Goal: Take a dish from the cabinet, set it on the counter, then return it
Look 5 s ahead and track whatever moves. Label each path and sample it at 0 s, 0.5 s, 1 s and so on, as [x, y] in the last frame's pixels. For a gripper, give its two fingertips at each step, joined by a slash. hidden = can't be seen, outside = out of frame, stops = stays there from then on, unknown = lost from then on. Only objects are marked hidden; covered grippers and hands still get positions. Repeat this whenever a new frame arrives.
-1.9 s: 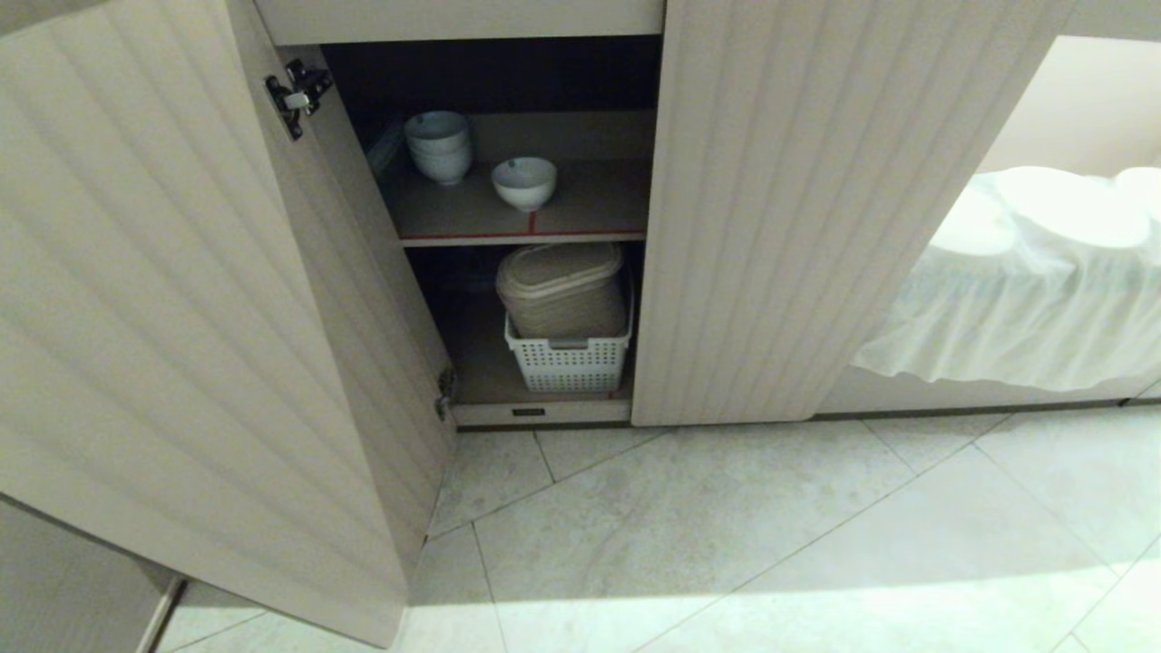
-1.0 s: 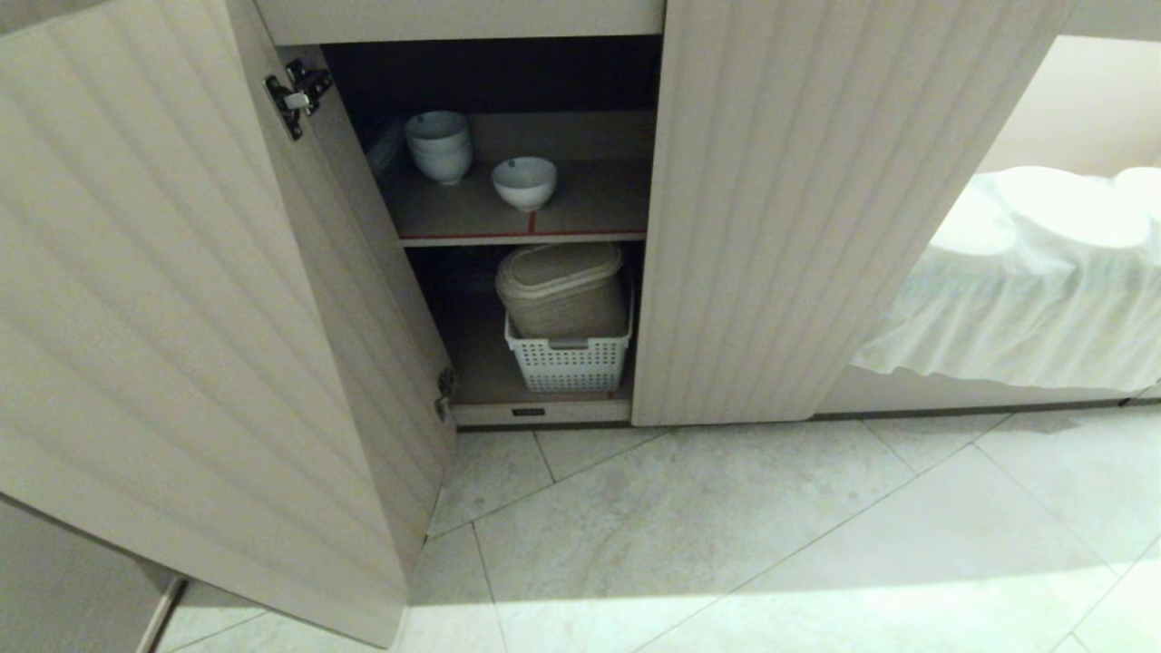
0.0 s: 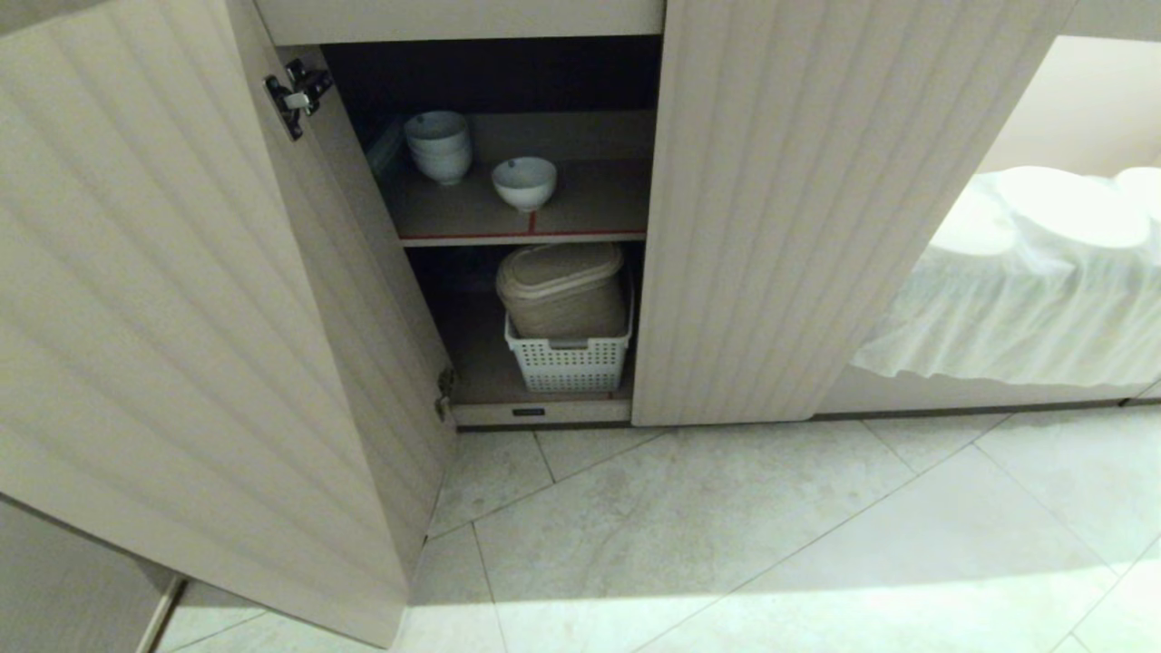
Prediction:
small white bowl: [524, 183] [524, 183] [524, 183] [504, 181] [451, 182] [409, 183] [418, 183] stops

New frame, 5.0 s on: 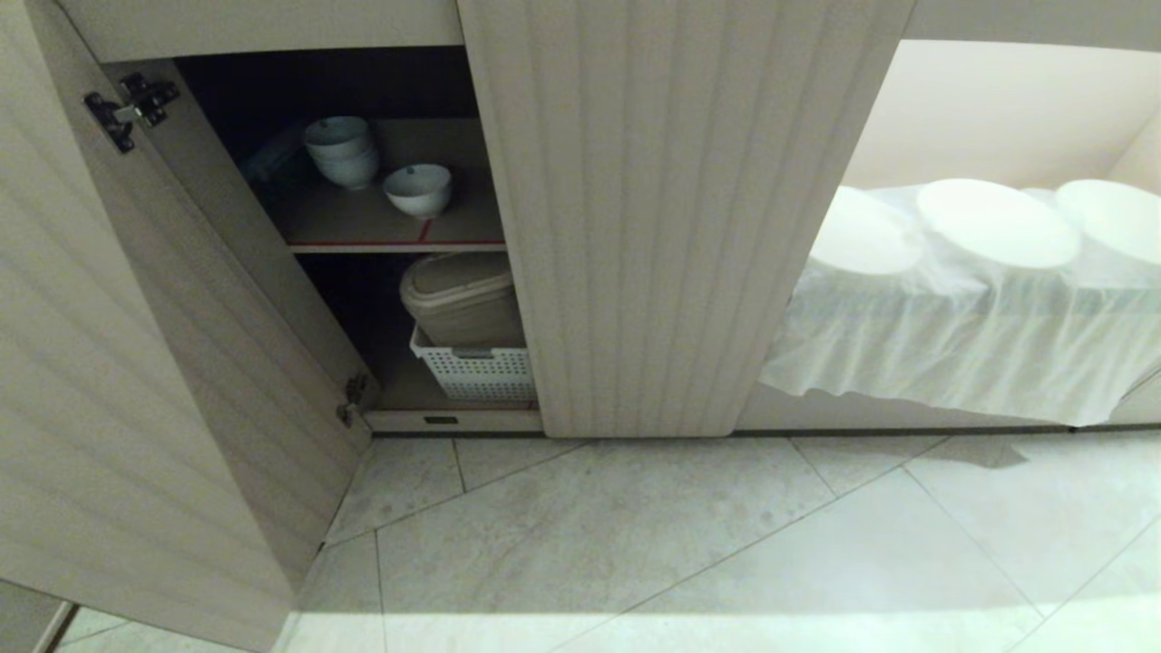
small white bowl: [419, 190] [400, 223] [379, 261] [360, 297] stops

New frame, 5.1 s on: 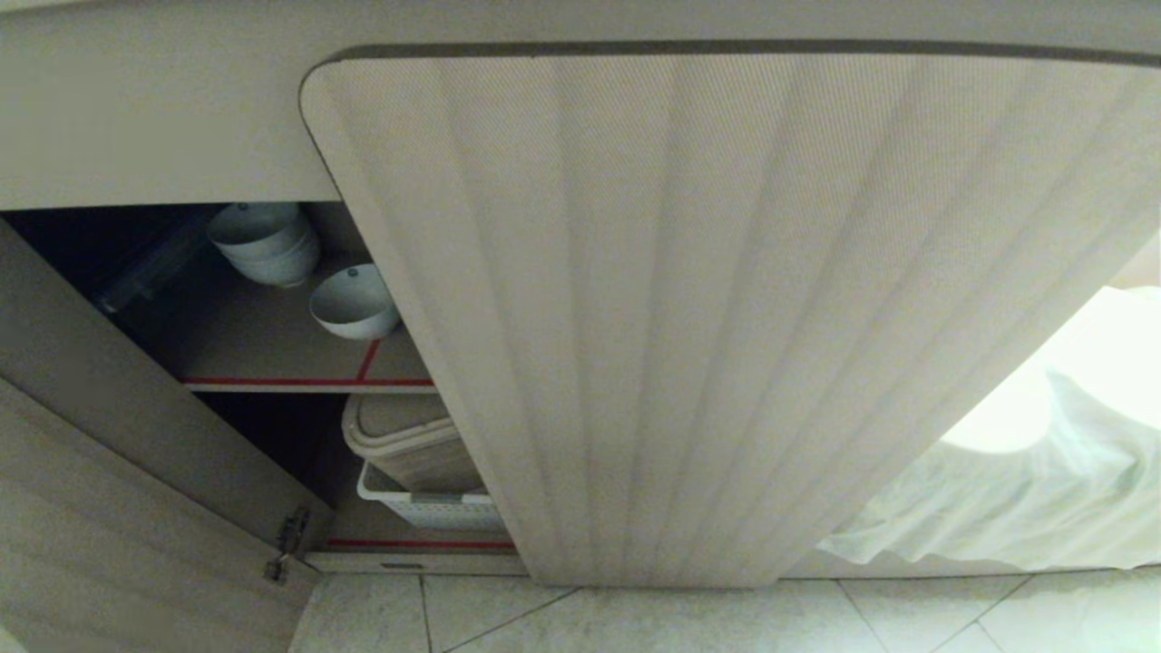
robot's left gripper: outside [136, 631]/[138, 631] [190, 598]/[192, 596] [244, 511]/[246, 509] [281, 451]/[282, 449] [283, 461]/[284, 459] [273, 467]/[275, 465] [268, 476]/[270, 474] [276, 448]/[278, 446] [294, 432]/[296, 430] [311, 412]/[312, 410]

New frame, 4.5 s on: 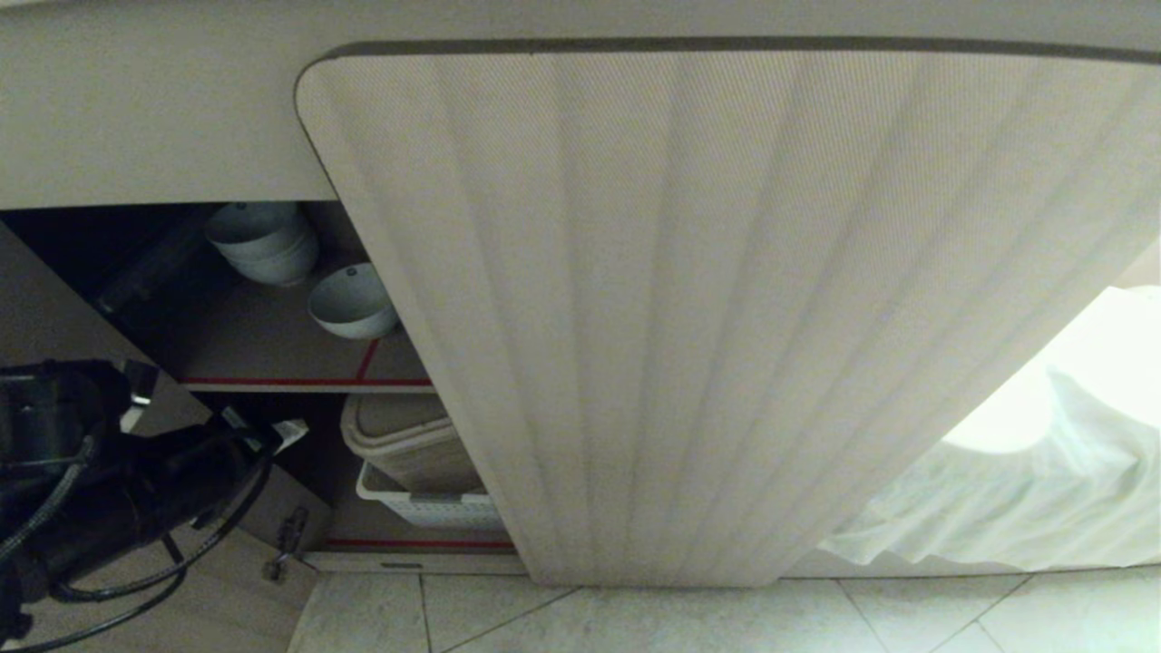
robot's left gripper: [293, 434]/[294, 432] [310, 413]/[311, 411] [315, 391]/[316, 389] [308, 365]/[310, 363] [292, 353]/[293, 351] [283, 328]/[284, 326] [298, 335]/[299, 333] [306, 334]/[313, 322] [296, 346]/[321, 302] [298, 352]/[329, 298] [310, 366]/[345, 311]

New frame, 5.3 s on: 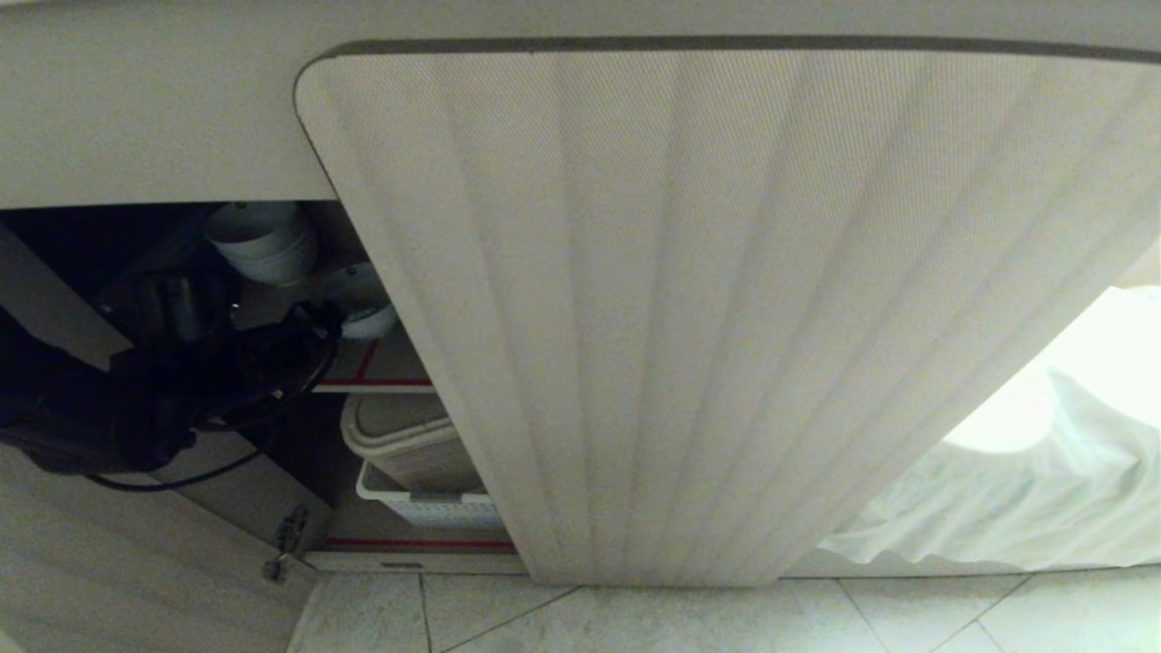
robot's left gripper: [323, 366]/[359, 311] [329, 353]/[364, 299] [333, 360]/[369, 305] [330, 373]/[368, 317] [331, 381]/[371, 325] [336, 380]/[374, 325] [342, 373]/[370, 334] [353, 351]/[358, 343] [353, 339]/[358, 332] [350, 326]/[356, 319] [345, 329]/[350, 321]

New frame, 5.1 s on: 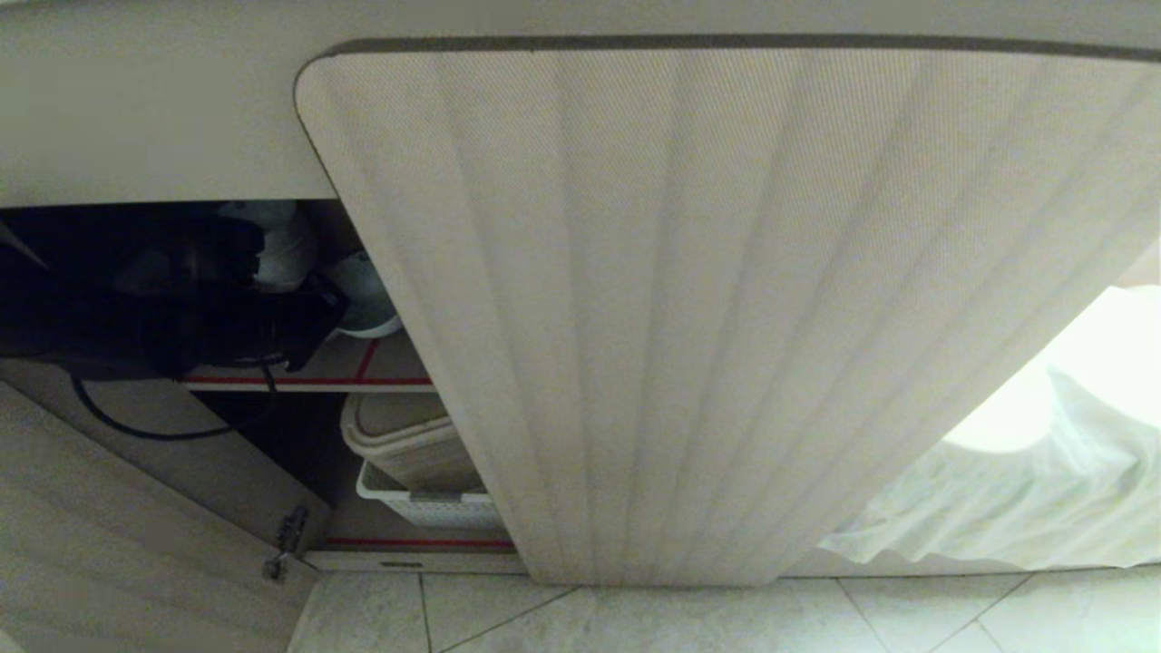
small white bowl: [357, 296] [361, 314] [357, 331] [348, 360] [337, 397] [332, 467] [310, 568] [280, 644] stops
robot's left gripper: [345, 331]/[350, 323] [342, 350]/[348, 342] [338, 367]/[343, 359] [330, 398]/[336, 388] [317, 438]/[324, 428] [316, 500]/[323, 490] [296, 598]/[304, 587] outside outside outside outside

